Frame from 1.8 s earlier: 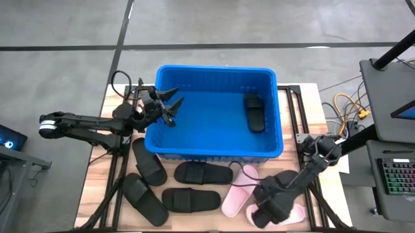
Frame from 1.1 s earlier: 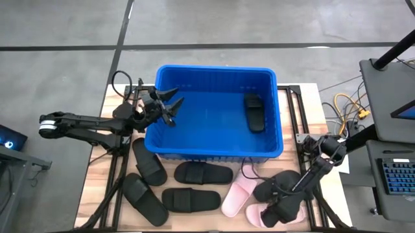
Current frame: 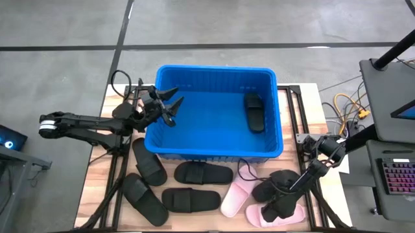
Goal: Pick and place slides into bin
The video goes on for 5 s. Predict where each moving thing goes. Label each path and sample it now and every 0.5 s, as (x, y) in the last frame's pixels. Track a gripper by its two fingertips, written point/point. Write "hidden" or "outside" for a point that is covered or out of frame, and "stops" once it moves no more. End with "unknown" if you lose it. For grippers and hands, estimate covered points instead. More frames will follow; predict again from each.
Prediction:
black slide: (276, 186) (272, 190) (270, 198) (265, 171) (261, 124) (258, 104) (256, 104) (255, 105) (256, 107) stops
robot's left gripper: (178, 88)/(182, 95) (178, 88)/(182, 96) (178, 88)/(182, 96) (178, 88)/(182, 96) (177, 87)/(181, 94) (164, 80)/(168, 88) (158, 78)/(162, 86) stops
robot's right gripper: (285, 184)/(286, 183) (288, 183)/(288, 183) (276, 185)/(276, 185) (262, 150)/(262, 150) (264, 108)/(264, 108) (261, 88)/(261, 87) (255, 87)/(255, 87) (254, 92)/(254, 92) (258, 93)/(258, 93) stops

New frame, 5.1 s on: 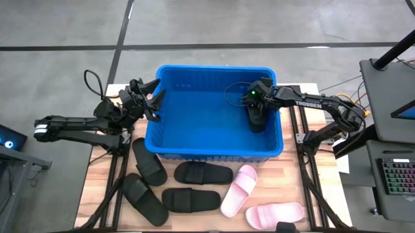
robot's left gripper: (159, 79)/(164, 87) (159, 79)/(164, 87) (159, 79)/(164, 87) (159, 79)/(164, 88) (160, 80)/(164, 88) (162, 81)/(166, 89) (165, 82)/(168, 89) (169, 84)/(172, 92) (175, 87)/(178, 95) stops
robot's right gripper: (257, 97)/(258, 94) (259, 102)/(260, 93) (260, 102)/(262, 93) (256, 98)/(262, 90) (240, 101)/(246, 95) (248, 134)/(256, 130) (266, 177)/(273, 173) (274, 208)/(283, 205) (271, 213)/(281, 210) (268, 216)/(277, 213) (263, 220)/(270, 217)

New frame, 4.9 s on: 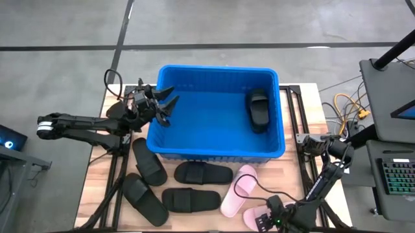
pink slide: (273, 216) (274, 217) (270, 203) (266, 168) (262, 132) (261, 118) (262, 118) (261, 119) (260, 120) (257, 118) (254, 117)
robot's left gripper: (173, 87)/(177, 95) (173, 87)/(177, 95) (174, 87)/(177, 95) (190, 108)/(188, 114) (210, 117)/(207, 123) (223, 113)/(222, 119) (227, 109)/(227, 116) (225, 103)/(227, 108) (226, 108)/(227, 114) stops
robot's right gripper: (262, 220)/(270, 217) (266, 220)/(266, 220) (259, 204)/(259, 204) (260, 148)/(260, 148) (249, 121)/(249, 121) (249, 121)/(249, 121) (249, 121)/(249, 121) (247, 124)/(247, 124) (248, 123)/(248, 123) (245, 120)/(245, 120) (242, 123)/(243, 121)

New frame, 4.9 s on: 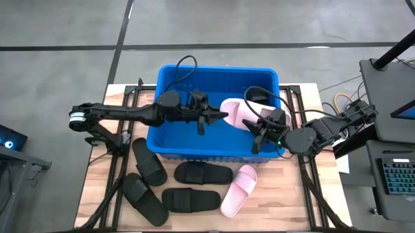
pink slide: (255, 116) (248, 122) (240, 127) (235, 131) (233, 132) (234, 132) (235, 132) (239, 126) (244, 109) (236, 110) (233, 111)
robot's left gripper: (227, 111)/(227, 112) (220, 107)/(220, 108) (213, 114)/(213, 114) (211, 116)/(211, 116) (211, 116)/(211, 116) (211, 116)/(211, 116) (211, 114)/(211, 113) (214, 102)/(212, 103) (212, 77)/(208, 84) (196, 70)/(191, 79) (167, 67)/(163, 80)
robot's right gripper: (244, 121)/(244, 120) (245, 122)/(250, 110) (248, 128)/(251, 112) (238, 135)/(236, 124) (236, 126)/(234, 117) (231, 128)/(228, 118) (226, 122)/(225, 117) (233, 111)/(233, 111) (244, 90)/(244, 90) (239, 93)/(239, 93) (233, 97)/(233, 97)

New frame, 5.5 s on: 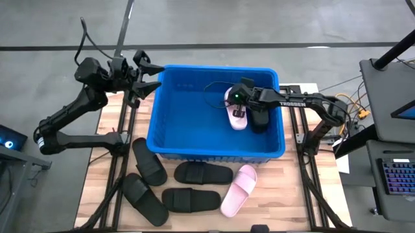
robot's left gripper: (162, 68)/(159, 80) (169, 68)/(166, 80) (172, 68)/(170, 80) stops
robot's right gripper: (236, 95)/(236, 95) (238, 96)/(238, 96) (237, 95)/(237, 95) (237, 94)/(237, 94) (236, 96)/(238, 92) (236, 101)/(238, 94) (238, 103)/(240, 96) (238, 107)/(240, 100) (237, 108)/(237, 100) (238, 108)/(236, 101) (238, 102)/(238, 102)

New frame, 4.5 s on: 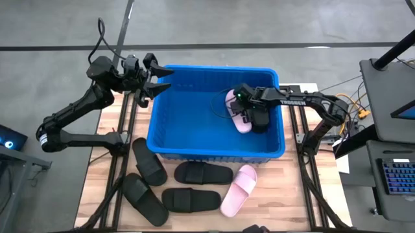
robot's left gripper: (172, 71)/(169, 82) (172, 71)/(169, 82) (172, 71)/(169, 82) (172, 71)/(169, 82) (172, 71)/(169, 82) (173, 72)/(170, 82) (175, 67)/(172, 79) (185, 68)/(182, 78) (194, 70)/(192, 78) stops
robot's right gripper: (238, 108)/(236, 101) (238, 102)/(238, 102) (239, 104)/(239, 104) (240, 102)/(240, 101) (241, 107)/(241, 100) (234, 104)/(236, 95) (228, 111)/(231, 104) (242, 150)/(243, 144) (247, 188)/(249, 182) (251, 201)/(257, 191) (240, 194)/(247, 185)

